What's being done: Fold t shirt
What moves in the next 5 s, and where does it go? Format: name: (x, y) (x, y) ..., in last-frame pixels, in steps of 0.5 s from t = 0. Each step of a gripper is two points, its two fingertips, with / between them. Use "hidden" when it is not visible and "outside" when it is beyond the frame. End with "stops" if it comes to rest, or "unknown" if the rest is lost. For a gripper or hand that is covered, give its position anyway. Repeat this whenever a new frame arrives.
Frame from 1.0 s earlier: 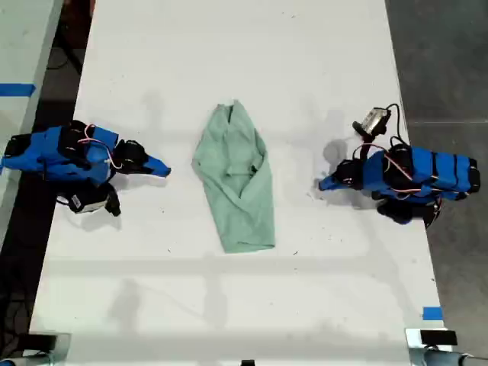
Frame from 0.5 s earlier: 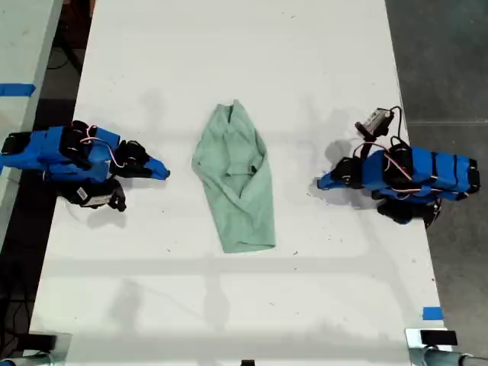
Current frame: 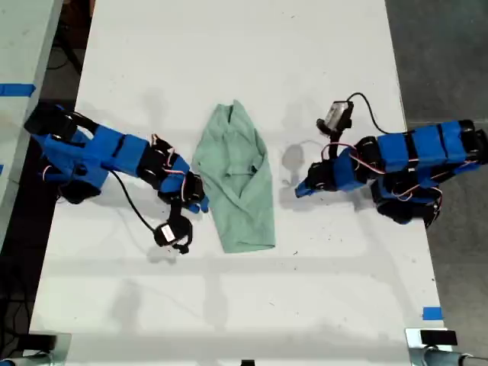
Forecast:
green cloth: (236, 178) (236, 178) (232, 183) (228, 187) (224, 189) (223, 181) (223, 172) stops
robot's left gripper: (207, 213)/(210, 213) (222, 242)/(236, 244) (225, 246)/(226, 246) (225, 247)/(225, 247) (223, 244)/(223, 244) (209, 146)/(210, 145) (169, 86)/(171, 84) (154, 164)/(154, 164) (165, 190)/(165, 190) (169, 171)/(169, 171) (169, 170)/(169, 170)
robot's right gripper: (297, 190)/(298, 190) (277, 217)/(290, 216) (271, 231)/(278, 230) (264, 237)/(267, 237) (238, 224)/(240, 223) (238, 143)/(242, 144) (282, 91)/(285, 93) (318, 154)/(319, 155) (320, 188)/(322, 189) stops

